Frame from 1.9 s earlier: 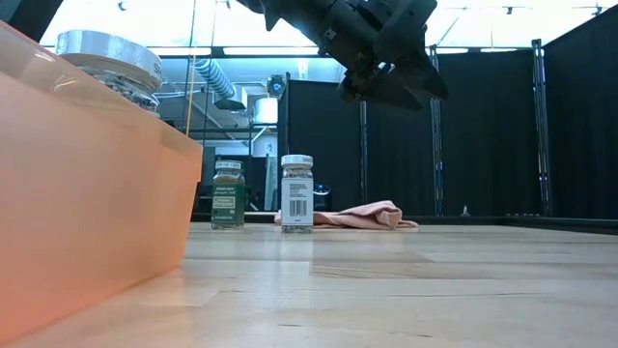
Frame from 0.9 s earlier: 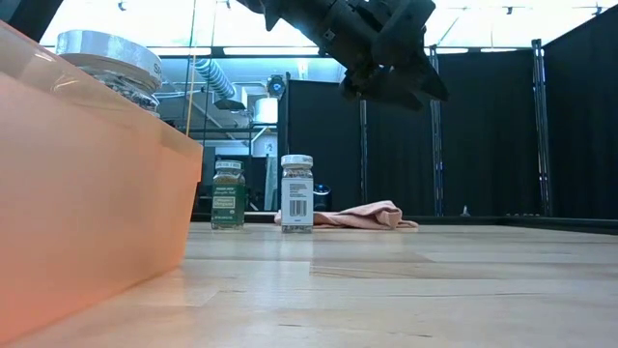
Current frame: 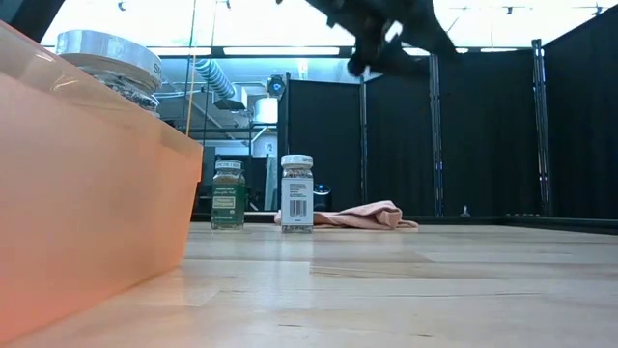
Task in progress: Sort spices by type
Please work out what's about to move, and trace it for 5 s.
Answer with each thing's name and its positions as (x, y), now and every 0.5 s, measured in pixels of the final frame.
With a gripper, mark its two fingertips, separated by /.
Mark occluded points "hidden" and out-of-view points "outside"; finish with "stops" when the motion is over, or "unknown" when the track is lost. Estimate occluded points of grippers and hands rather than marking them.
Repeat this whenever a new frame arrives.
white-label spice jar: (296, 193) (296, 193) (296, 193) (296, 193) (296, 193) (296, 193) (296, 193) (296, 193) (296, 193) (299, 193) (304, 157)
robot's left gripper: (426, 67)/(450, 47) outside outside outside outside (225, 28)/(230, 25) (233, 43)/(238, 39) stops
robot's right gripper: outside outside (434, 148)/(434, 143) (284, 80)/(295, 98) (245, 89)/(260, 105) (255, 120)/(270, 132) (272, 134)/(281, 148) (281, 158)/(287, 162) (283, 181)/(288, 182) (291, 184)/(294, 182) (295, 175)/(299, 175)

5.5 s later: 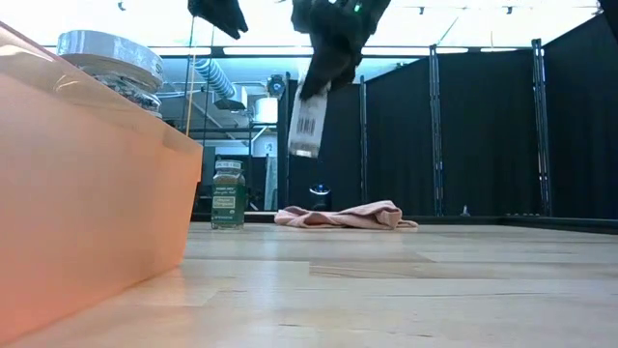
white-label spice jar: (309, 112) (318, 36) (250, 6) hidden hidden hidden hidden hidden hidden hidden (37, 28)
robot's left gripper: (242, 37)/(249, 29) (260, 18)/outside outside outside outside outside outside outside outside stops
robot's right gripper: (302, 92)/(307, 100) (317, 12)/(321, 29) outside outside outside outside outside outside outside outside outside

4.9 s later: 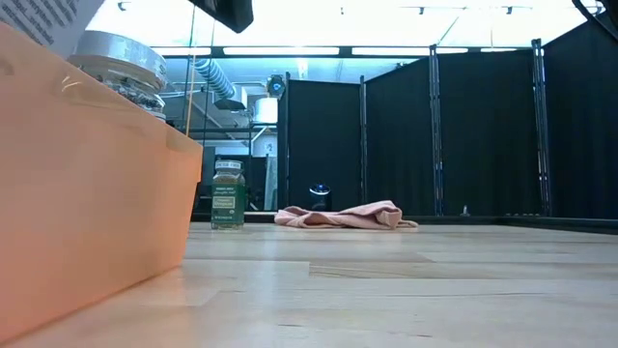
white-label spice jar: (34, 24) (48, 45) (42, 56) (31, 59) (31, 57) (34, 56) (34, 61) (40, 66) (52, 85) (68, 110) (93, 138)
white-lidded glass spice jar: (104, 156) (104, 156) (97, 157) (89, 158) hidden hidden hidden (82, 169) (82, 169) hidden hidden
robot's right gripper: outside outside/(60, 6) outside/(72, 38) outside/(45, 42) outside outside/(41, 28) outside/(53, 8) outside outside/(91, 46) (32, 37)/(96, 89) (60, 70)/(115, 112)

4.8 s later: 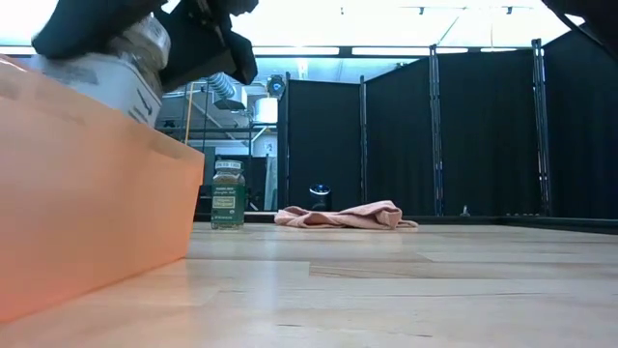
white-label spice jar: (82, 130) (110, 150) (126, 159) (135, 161) (142, 163) (148, 165) (153, 168) (143, 169) hidden hidden (145, 164)
white-lidded glass spice jar: hidden (63, 167) (66, 167) (70, 168) (73, 168) (76, 169) (81, 170) (72, 169) hidden hidden hidden
robot's right gripper: (49, 53)/(108, 99) (72, 91)/(124, 127) (84, 102)/(131, 133) (99, 114)/(141, 137) (104, 117)/(144, 139) (118, 127)/(155, 145) (121, 135)/(156, 151) (110, 147)/(148, 163) (104, 156)/(156, 175) (91, 158)/(144, 178) (86, 138)/(139, 165)

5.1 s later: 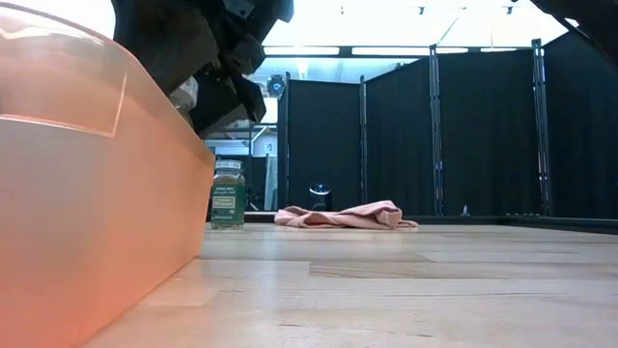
white-label spice jar: (145, 164) (154, 124) (157, 160) (160, 167) (162, 169) (162, 169) (162, 169) (162, 169) (162, 169) (156, 167) (138, 162)
robot's right gripper: (89, 126)/(140, 155) (108, 74)/(150, 108) (121, 106)/(162, 135) (121, 110)/(164, 135) (112, 93)/(165, 127) (199, 91)/(228, 104) (231, 157)/(235, 157) (208, 162)/(209, 162) (198, 169)/(198, 169) (189, 174)/(189, 174) (184, 170)/(184, 170)

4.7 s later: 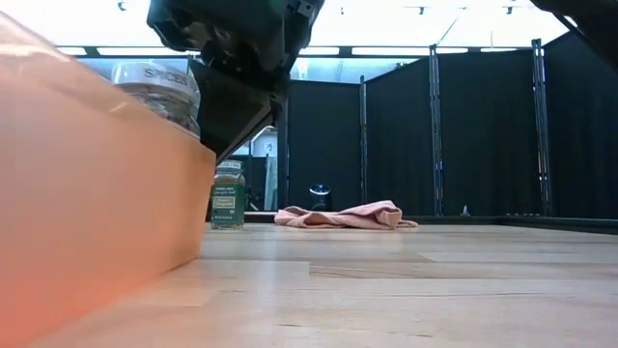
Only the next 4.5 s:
white-label spice jar: (152, 166) (138, 162) stops
robot's right gripper: (186, 173)/(186, 173) (201, 144)/(202, 144) (282, 60)/(282, 60) outside outside (449, 35)/(447, 43) (304, 77)/(321, 89) (230, 101)/(256, 109) (205, 136)/(232, 143) (209, 164)/(237, 172)

